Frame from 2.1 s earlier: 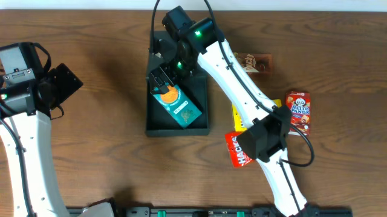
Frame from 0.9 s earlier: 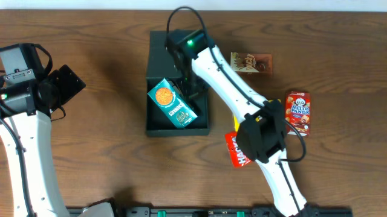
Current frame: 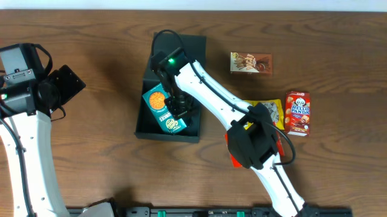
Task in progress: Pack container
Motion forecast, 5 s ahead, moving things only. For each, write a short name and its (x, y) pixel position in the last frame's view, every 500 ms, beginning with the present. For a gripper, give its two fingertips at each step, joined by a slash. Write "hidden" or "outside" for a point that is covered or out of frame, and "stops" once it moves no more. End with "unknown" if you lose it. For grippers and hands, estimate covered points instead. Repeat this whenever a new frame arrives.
robot's left gripper: (48, 104)/(75, 82) (45, 102)/(73, 80) (63, 95)/(90, 76) (115, 90)/(141, 81) (142, 103)/(166, 95) (150, 118)/(174, 103) (150, 117)/(173, 101) (154, 115)/(175, 101) (156, 110)/(175, 102) (156, 99)/(176, 94) (154, 98)/(173, 102)
robot's right gripper: (188, 119)/(188, 119) (177, 91)/(177, 91) (189, 84)/(189, 84) (221, 69)/(221, 69) (252, 63)/(252, 63) stops

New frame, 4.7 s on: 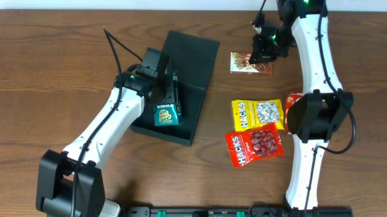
teal Chunkies cookie box: (167, 102) (160, 110) (169, 112) (169, 112) (169, 112) (172, 111) stops
robot's left gripper: (156, 96)/(176, 94) (150, 97)/(171, 105) (145, 94)/(172, 104) (105, 100)/(132, 97) (123, 119)/(125, 119) (135, 120)/(136, 120) (141, 121)/(141, 121) (135, 112)/(138, 112) (123, 109)/(148, 100) stops
robot's right gripper: (251, 62)/(251, 62) (251, 62)/(251, 62) (251, 62)/(251, 62) (231, 83)/(231, 83) (211, 105)/(211, 105) (207, 100)/(207, 100) (206, 96)/(206, 96) (217, 79)/(219, 79) (240, 56)/(258, 38) (246, 56)/(261, 32) (250, 61)/(257, 35)

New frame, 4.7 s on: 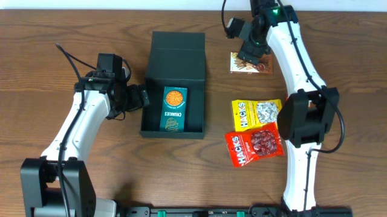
brown chocolate stick box: (252, 63) (252, 63) (252, 63) (254, 69) (256, 75) stops
robot's right gripper: (246, 59)/(257, 34) (252, 62)/(258, 35) (248, 49)/(255, 26) (247, 52)/(256, 32) (247, 66)/(257, 45) (240, 29)/(266, 17) (233, 54)/(261, 64) (244, 68)/(264, 87) (247, 67)/(262, 86) (248, 68)/(262, 87) (249, 71)/(262, 88)

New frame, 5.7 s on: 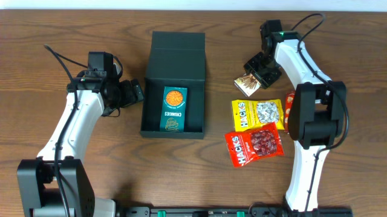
brown chocolate stick box: (257, 77) (248, 66) (224, 70) (195, 92) (189, 110) (188, 116) (189, 116) (191, 115) (194, 113) stops
robot's left gripper: (117, 105)/(142, 94) (102, 98)/(126, 85) (97, 99)/(120, 85) (97, 100)/(120, 85) (97, 100)/(120, 85) (97, 100)/(120, 85) (96, 101)/(119, 86) (91, 102)/(112, 86) stops
robot's right gripper: (250, 74)/(261, 86) (251, 59)/(264, 67) (207, 69)/(225, 71) (182, 92)/(202, 90) (181, 104)/(201, 101) (184, 99)/(187, 99) (170, 116)/(170, 116) (175, 123)/(175, 123) (183, 111)/(183, 111) (178, 112)/(179, 112) (170, 112)/(170, 112)

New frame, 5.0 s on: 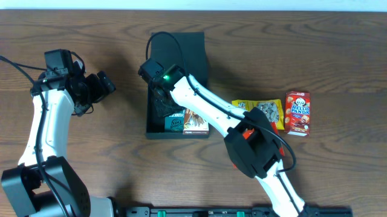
teal Chunkies cookie box: (177, 110) (177, 110) (177, 110) (177, 110) (177, 110) (177, 110) (177, 110) (182, 105) stops
brown chocolate stick box: (196, 112) (196, 112) (196, 112) (196, 112) (196, 112) (196, 112) (196, 112) (200, 106) (200, 103) stops
robot's left gripper: (91, 102)/(113, 86) (91, 102)/(113, 86) (90, 100)/(112, 85) (85, 102)/(108, 88) (61, 104)/(80, 86) (58, 105)/(74, 86) stops
robot's right gripper: (170, 112)/(170, 112) (184, 101)/(184, 101) (188, 102)/(206, 94) (187, 116)/(209, 101) (194, 140)/(212, 123) (192, 143)/(209, 127) (178, 136)/(195, 120) (185, 127)/(200, 114) (188, 123)/(202, 111) (192, 118)/(205, 106) (191, 111)/(203, 103)

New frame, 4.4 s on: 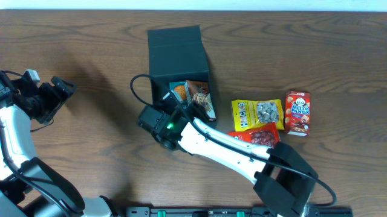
teal Chunkies cookie box: (183, 104) (183, 104) (183, 104) (183, 104) (183, 104) (183, 104) (179, 104) (173, 105) (169, 105) stops
robot's right gripper: (190, 119)/(203, 108) (192, 114)/(207, 103) (194, 101)/(194, 101) (188, 106)/(188, 106) (201, 106)/(201, 106) (201, 102)/(201, 102) (195, 102)/(195, 102) (183, 109)/(183, 109) (188, 96)/(188, 96) (215, 87)/(215, 87) (212, 93)/(212, 93)

